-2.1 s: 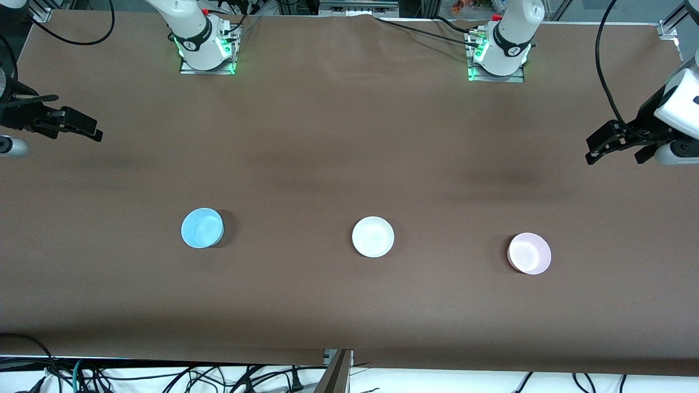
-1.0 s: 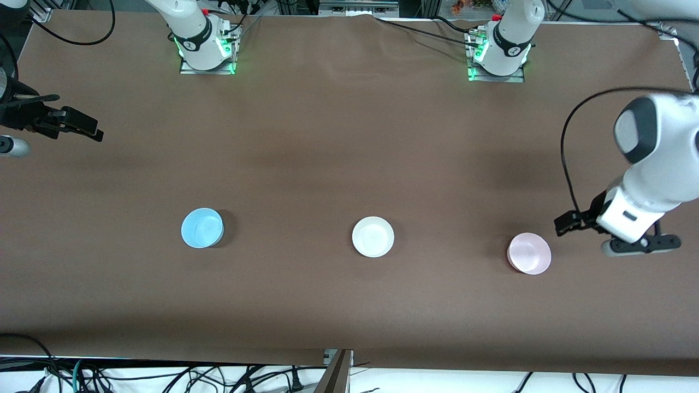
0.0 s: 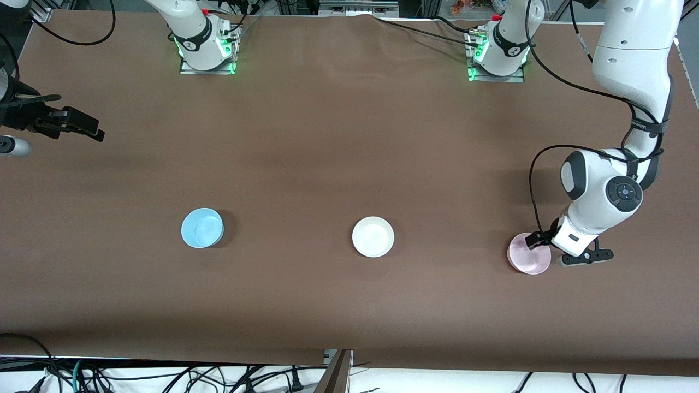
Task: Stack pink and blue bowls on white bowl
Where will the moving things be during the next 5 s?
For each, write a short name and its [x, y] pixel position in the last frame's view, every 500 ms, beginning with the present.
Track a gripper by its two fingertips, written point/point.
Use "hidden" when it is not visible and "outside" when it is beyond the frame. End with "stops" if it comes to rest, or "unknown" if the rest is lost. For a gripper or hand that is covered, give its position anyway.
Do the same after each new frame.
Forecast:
pink bowl: [530, 253] [528, 251] [526, 248] [514, 244] [469, 239] [424, 234] [393, 235] [381, 236] [373, 236] stops
robot's left gripper: [531, 247]/[560, 243] [532, 246]/[555, 243] [539, 244]/[543, 243] [542, 247]/[542, 247] [520, 249]/[521, 249] [448, 229]/[448, 228] [404, 222]/[405, 222] [390, 226]/[390, 225] [385, 223]/[385, 222] stops
robot's right gripper: [60, 135]/[100, 138] [60, 135]/[100, 138] [60, 135]/[100, 138] [60, 140]/[100, 142] [65, 144]/[105, 146] [75, 162]/[115, 161] [84, 186]/[122, 184] [130, 228]/[164, 225] [163, 236]/[192, 233] [172, 233]/[191, 231] [179, 232]/[190, 231]

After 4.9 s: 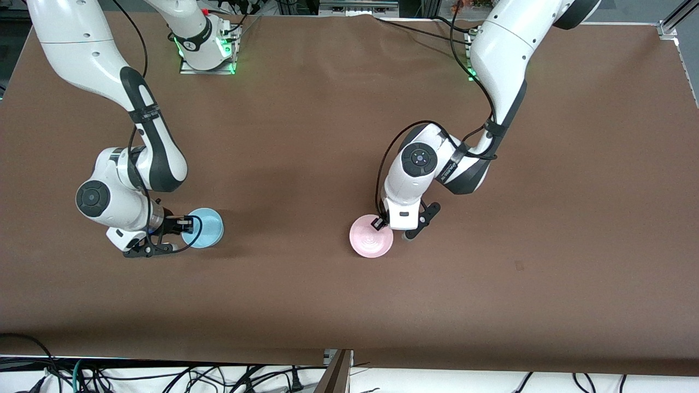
blue bowl: [202, 228] [204, 228] [202, 233] [204, 235] [269, 240] [333, 244] [381, 239] [373, 241] stops
robot's left gripper: [383, 223]/[383, 223] [384, 225]/[384, 224] [381, 227]/[386, 223] [381, 236]/[387, 229] [426, 225]/[437, 210] [549, 204]/[572, 190] [578, 204]/[608, 193] [584, 208]/[615, 200] [576, 201]/[607, 193] [565, 194]/[598, 186] [565, 193]/[599, 185]
robot's right gripper: [178, 232]/[190, 231] [184, 231]/[186, 231] [182, 233]/[182, 233] [179, 234]/[180, 234] [216, 238]/[216, 238] [309, 246]/[309, 246] [367, 227]/[368, 228] [359, 231]/[360, 232] [356, 226]/[356, 226] [353, 223]/[361, 229] [289, 228]/[316, 245]

